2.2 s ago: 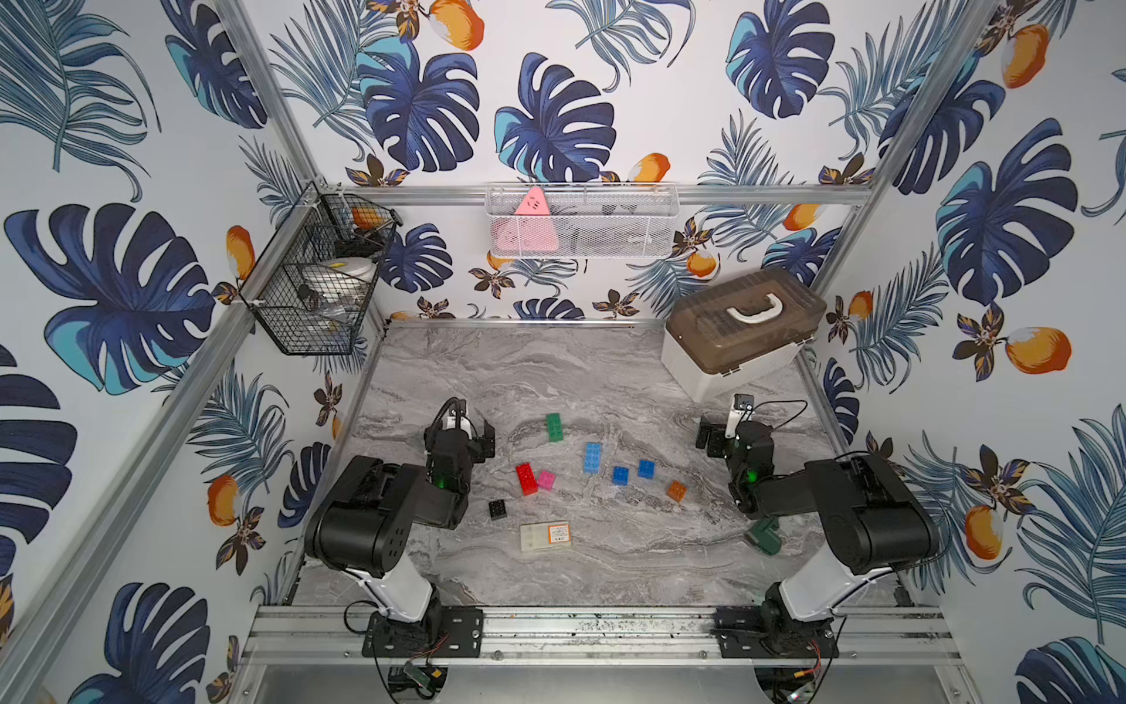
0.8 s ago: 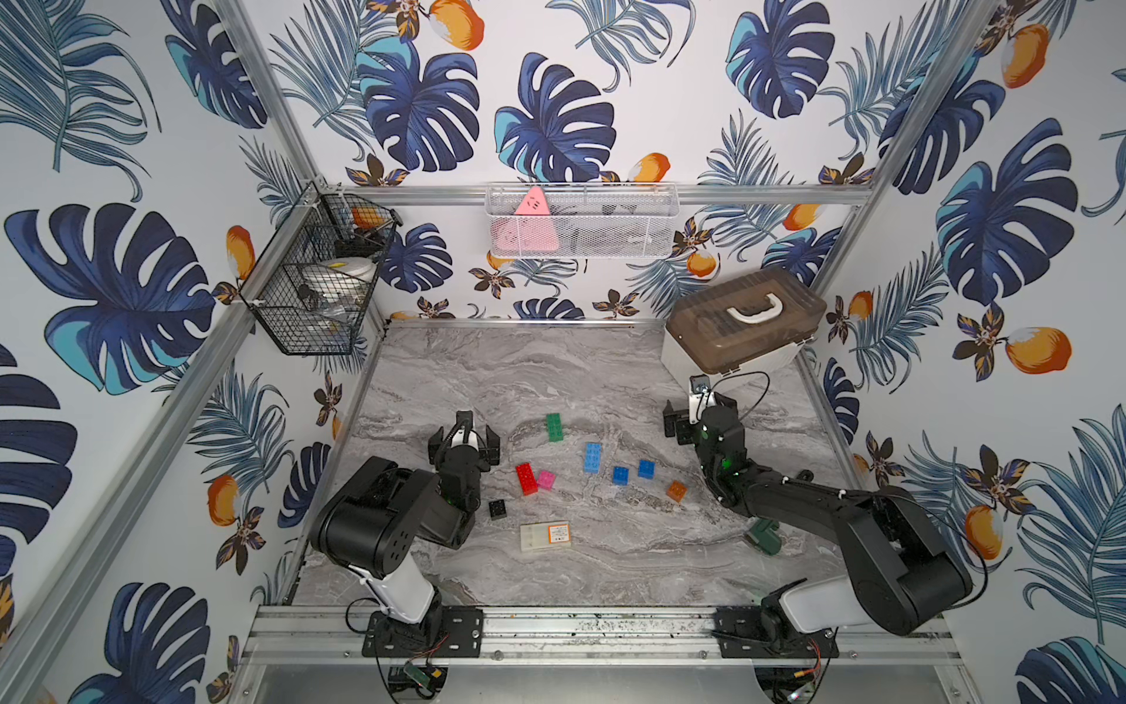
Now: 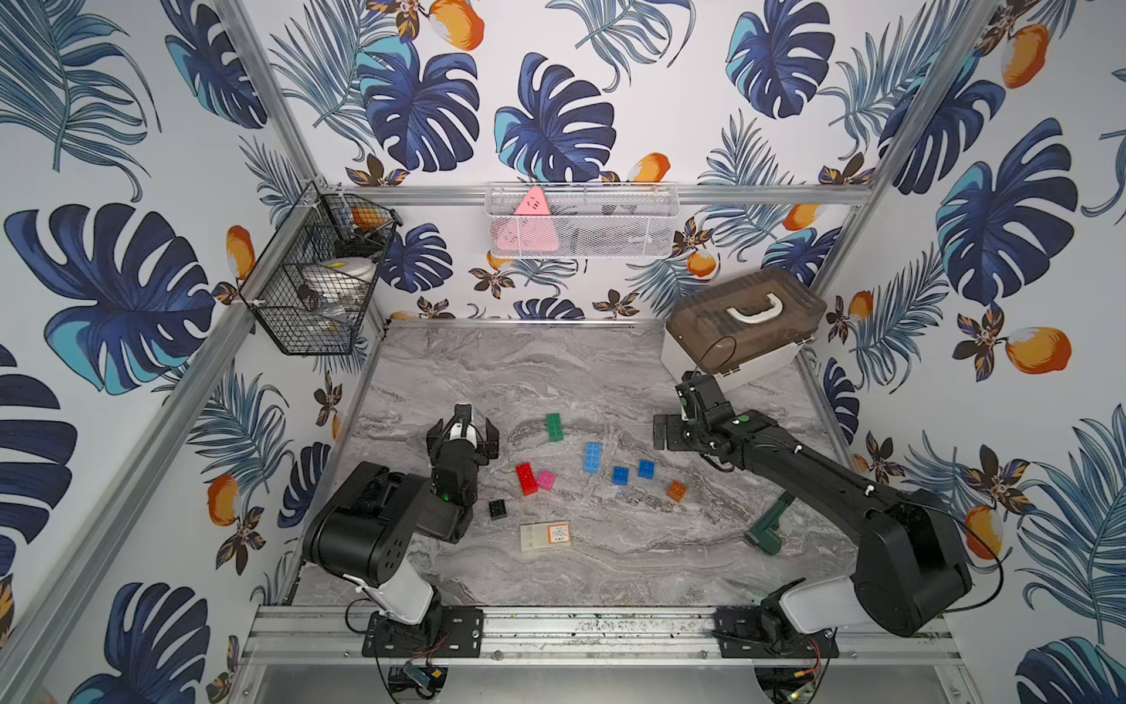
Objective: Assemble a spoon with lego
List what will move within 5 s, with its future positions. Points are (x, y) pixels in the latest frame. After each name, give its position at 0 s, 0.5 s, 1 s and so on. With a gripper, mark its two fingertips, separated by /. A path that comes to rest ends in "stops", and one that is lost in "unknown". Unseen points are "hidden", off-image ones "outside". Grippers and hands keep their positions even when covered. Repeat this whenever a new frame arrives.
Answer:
robot's left gripper: (443, 422)/(487, 422) (470, 381)/(516, 388) (498, 420)/(542, 429) (509, 425)/(553, 434) (513, 427)/(557, 437) (515, 429)/(558, 439) stops
robot's right gripper: (656, 431)/(700, 431) (662, 450)/(706, 453) (668, 478)/(710, 483) (669, 483)/(707, 487) (661, 487)/(697, 491) (650, 490)/(676, 493) (663, 488)/(678, 489) (658, 478)/(676, 479) (647, 459)/(669, 461) (637, 463)/(658, 465) (639, 466)/(653, 467)

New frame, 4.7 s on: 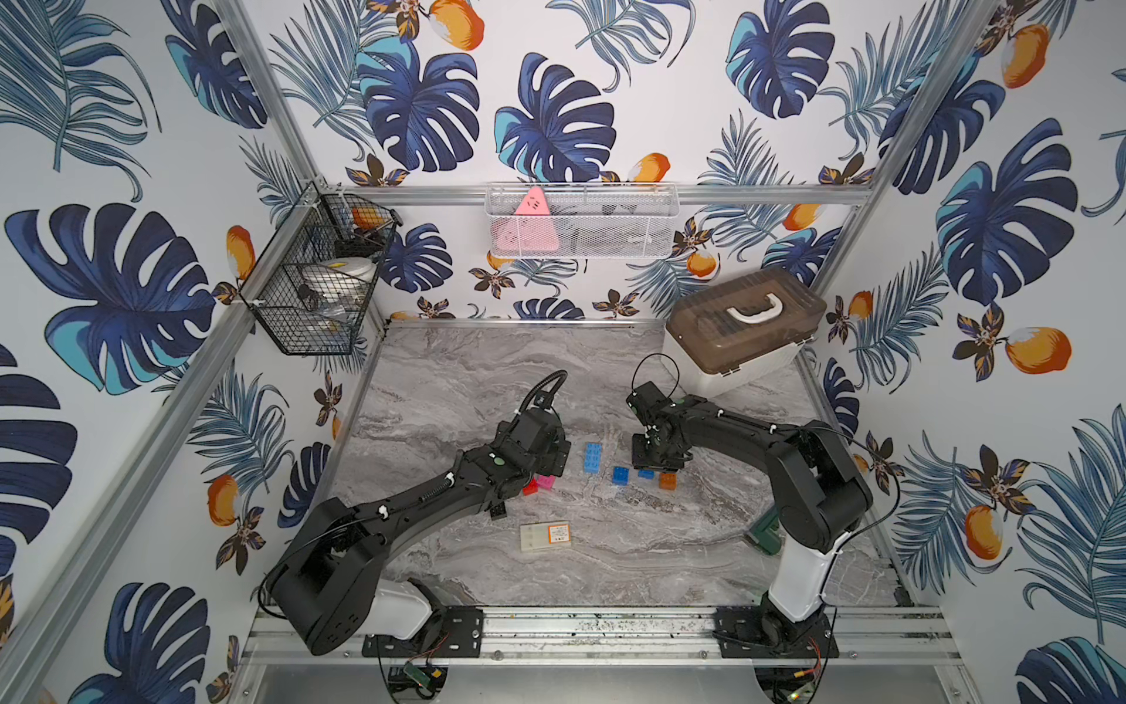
blue square brick: (646, 468) (646, 463) (670, 479) (676, 479) (671, 478) (668, 477) (664, 476) (656, 475) stops
robot's right gripper: (638, 466)/(657, 467) (639, 458)/(654, 459) (663, 475)/(678, 476) (667, 475)/(683, 477) (664, 474)/(679, 476) (662, 476)/(677, 478) (654, 474)/(669, 475) (642, 469)/(664, 471) (634, 455)/(658, 455) (610, 473)/(634, 472) (612, 474)/(632, 474)

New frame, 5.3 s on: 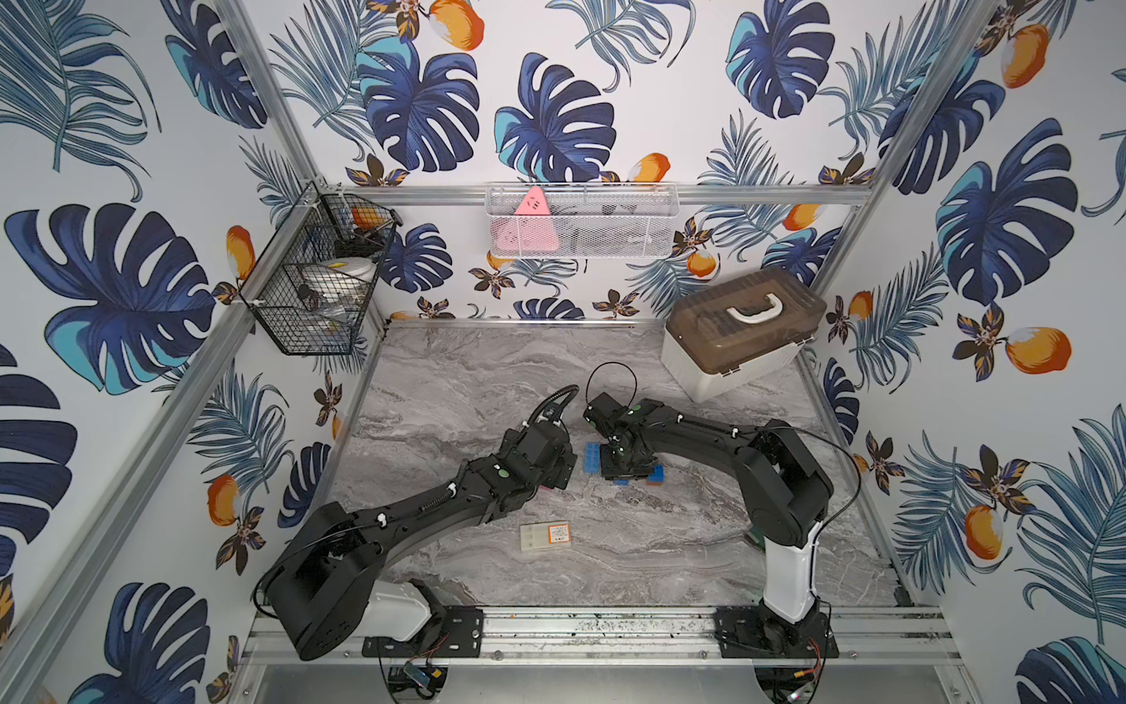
blue square brick: (619, 475) (619, 475) hidden (655, 466) stops
robot's left gripper: (523, 439)/(565, 456) (523, 440)/(565, 457) (523, 441)/(565, 458) (524, 442)/(565, 459) (524, 442)/(566, 459) (524, 442)/(566, 459) (525, 443)/(566, 461) (537, 454)/(575, 473) (534, 470)/(563, 483) (541, 475)/(556, 481) (543, 471)/(557, 477)
robot's right gripper: (613, 475)/(631, 474) (613, 472)/(628, 472) (640, 454)/(656, 455) (651, 462)/(666, 463) (650, 467)/(665, 467) (650, 471)/(665, 471) (645, 463)/(666, 463) (644, 453)/(667, 453) (647, 448)/(671, 448) (648, 449)/(671, 450) (665, 448)/(688, 453)

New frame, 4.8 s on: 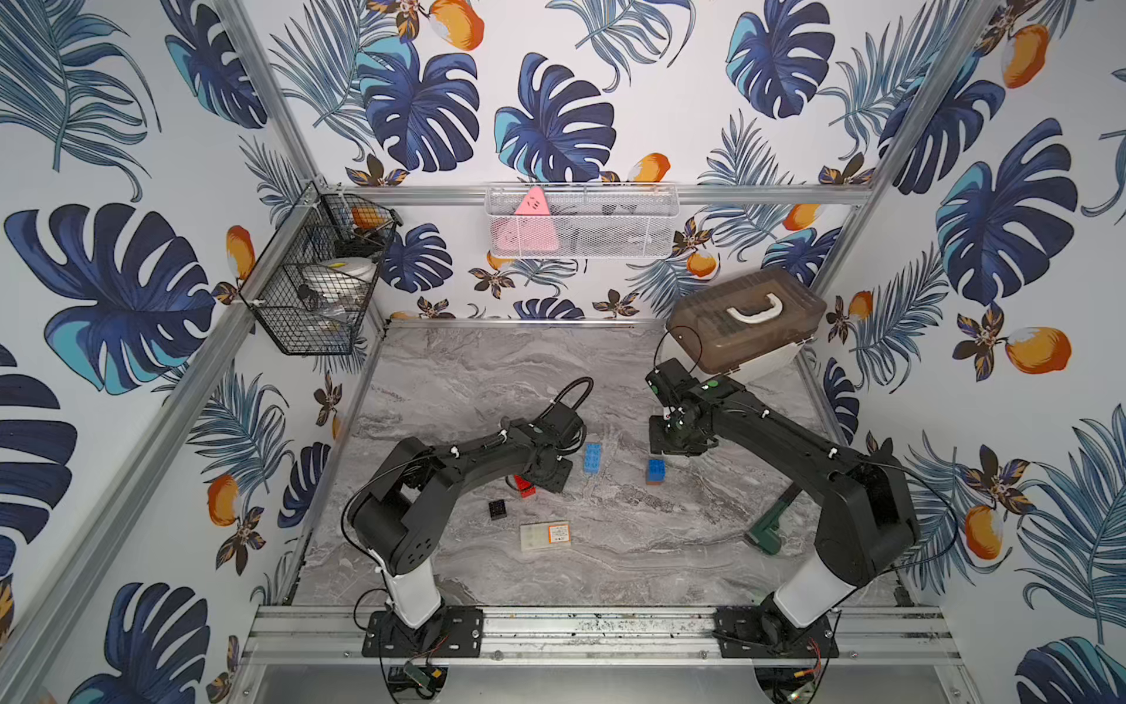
long light blue brick: (591, 458) (591, 458) (591, 458) (591, 458) (591, 458) hidden hidden (598, 458) (600, 459) (602, 456) (636, 444)
robot's left gripper: (541, 475)/(555, 481) (567, 447)/(580, 455) (586, 444)/(598, 455) (549, 476)/(562, 483) (558, 463)/(583, 475) (586, 473)/(607, 481) (559, 447)/(583, 455) (515, 459)/(542, 464) stops
robot's right gripper: (653, 448)/(676, 449) (677, 457)/(695, 473) (672, 447)/(681, 464) (650, 442)/(674, 450) (654, 445)/(680, 453) (656, 445)/(681, 452) (635, 442)/(662, 445) (582, 449)/(609, 442) (585, 460)/(604, 453) (590, 454)/(602, 449) (633, 446)/(643, 435)

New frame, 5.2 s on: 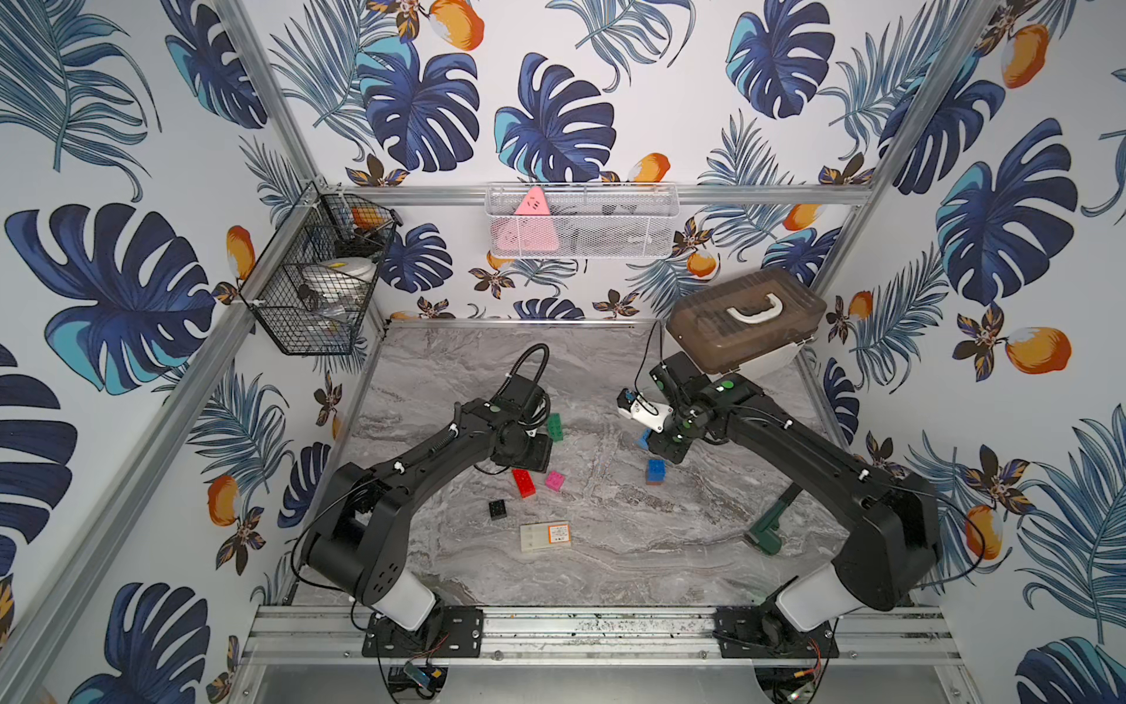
long light blue brick: (651, 438) (655, 449) (656, 461) stops
robot's right gripper: (652, 450)/(659, 438) (660, 458)/(661, 444) (666, 468)/(664, 453) (660, 468)/(658, 454) (660, 471)/(658, 457) (658, 471)/(657, 457) (658, 475)/(656, 461) (658, 473)/(656, 459) (658, 479)/(656, 455) (664, 475)/(663, 447) (659, 421)/(681, 387)

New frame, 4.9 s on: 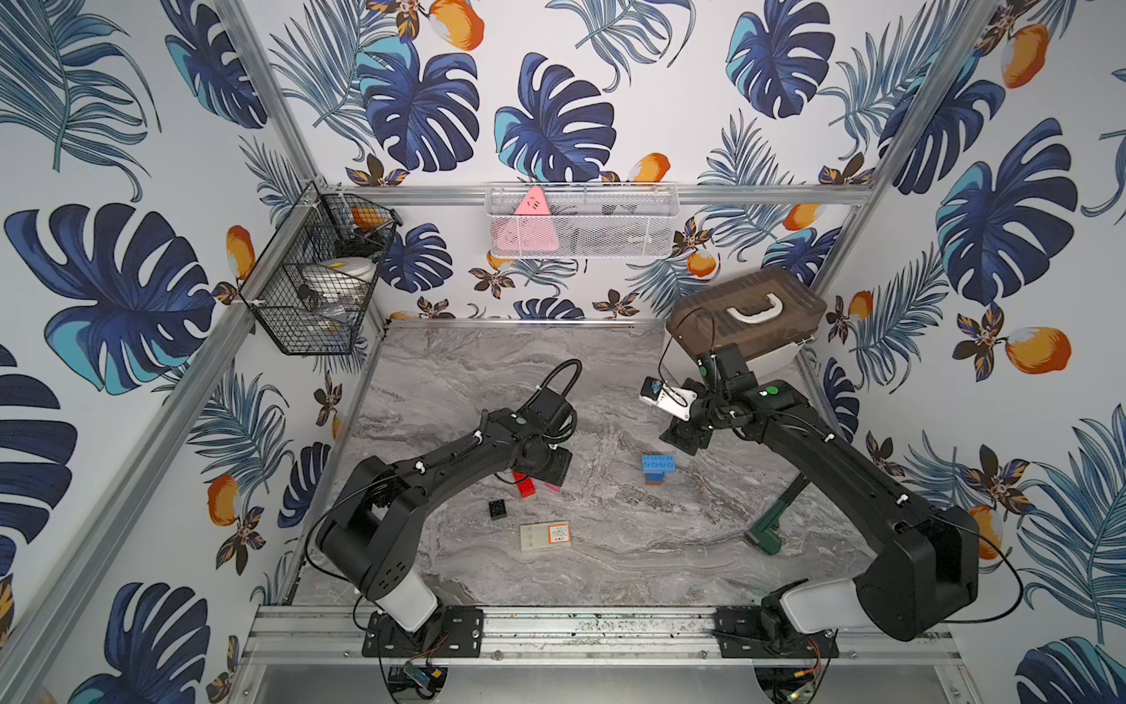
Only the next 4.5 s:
pink square brick: hidden hidden hidden hidden (588, 451) (611, 455) (621, 461) hidden hidden hidden
robot's left gripper: (538, 466)/(563, 475) (546, 468)/(567, 479) (550, 472)/(566, 481) (558, 468)/(569, 475) (588, 438)/(597, 448) (618, 445)/(625, 458) (628, 450)/(634, 463) (635, 443)/(640, 457) (643, 446)/(647, 460) (649, 447)/(651, 461)
robot's right gripper: (662, 438)/(676, 402) (663, 403)/(702, 381) (668, 406)/(707, 386) (682, 402)/(723, 396) (684, 446)/(700, 471) (675, 461)/(678, 481) (666, 466)/(665, 482) (669, 456)/(668, 469) (662, 466)/(666, 480) (661, 466)/(664, 480)

